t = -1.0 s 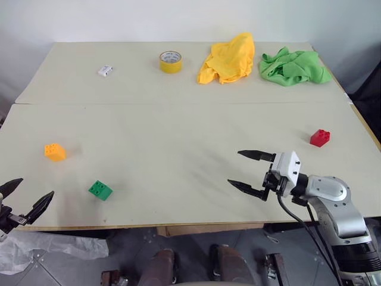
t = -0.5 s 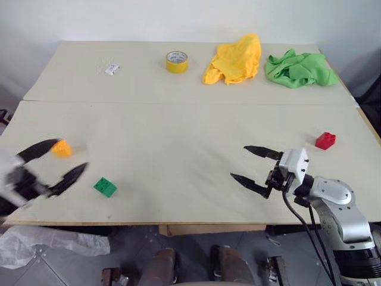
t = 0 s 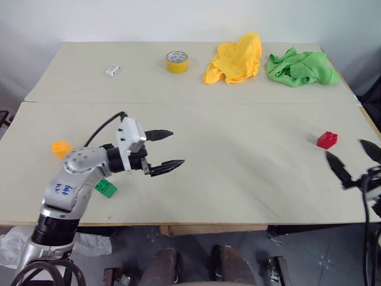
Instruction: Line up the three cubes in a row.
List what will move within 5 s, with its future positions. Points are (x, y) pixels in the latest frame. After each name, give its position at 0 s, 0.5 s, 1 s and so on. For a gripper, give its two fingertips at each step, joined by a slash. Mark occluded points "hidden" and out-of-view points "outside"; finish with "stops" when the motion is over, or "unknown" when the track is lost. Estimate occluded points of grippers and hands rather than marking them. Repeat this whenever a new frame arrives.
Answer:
red toy block: (327, 140) (320, 136) (327, 138) (325, 136) (265, 140) (232, 149) (228, 156) (224, 164) (222, 167) stops
orange toy block: (63, 150) (60, 151) (64, 148) (63, 149) (62, 149) (60, 150) (60, 150) (60, 150) (58, 151) (56, 153) (55, 153)
left gripper: (174, 133)/(185, 160) (193, 137)/(202, 166) (199, 143)/(208, 172) (197, 141)/(207, 171) (189, 141)/(199, 170) (167, 142)/(180, 169) (124, 146)/(143, 170) (80, 150)/(106, 171) (41, 181)/(70, 198) (60, 201)/(84, 216) (101, 182)/(117, 193)
right gripper: (359, 140)/(326, 151) (356, 120)/(349, 121) (326, 131)/(313, 137) (323, 131)/(312, 138) (262, 134)/(255, 146) (227, 140)/(224, 158) (220, 142)/(219, 166) (212, 143)/(213, 174) (203, 148)/(207, 183) (204, 157)/(208, 193) (210, 161)/(212, 197)

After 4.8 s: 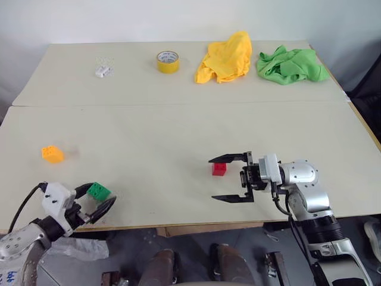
green toy block: (99, 192) (102, 188) (165, 166) (191, 161) (190, 164) stops
orange toy block: (52, 154) (58, 151) (61, 149) (64, 147) (61, 149) hidden hidden (57, 151) (57, 150) (87, 133) (130, 141)
left gripper: (95, 184)/(116, 197) (110, 179)/(117, 188) (174, 161)/(176, 172) (200, 156)/(200, 169) (186, 148)/(188, 168) (136, 131)/(147, 155) (93, 137)/(111, 147) (51, 144)/(76, 140) (48, 149)/(70, 146) (81, 130)/(96, 135) (129, 134)/(137, 147)
right gripper: (208, 161)/(211, 197) (212, 161)/(213, 197) (240, 161)/(235, 193) (254, 162)/(246, 192) (251, 159)/(243, 188) (234, 151)/(229, 182) (221, 151)/(218, 183) (209, 151)/(208, 184) (208, 151)/(206, 184) (226, 152)/(223, 183) (245, 151)/(239, 180)

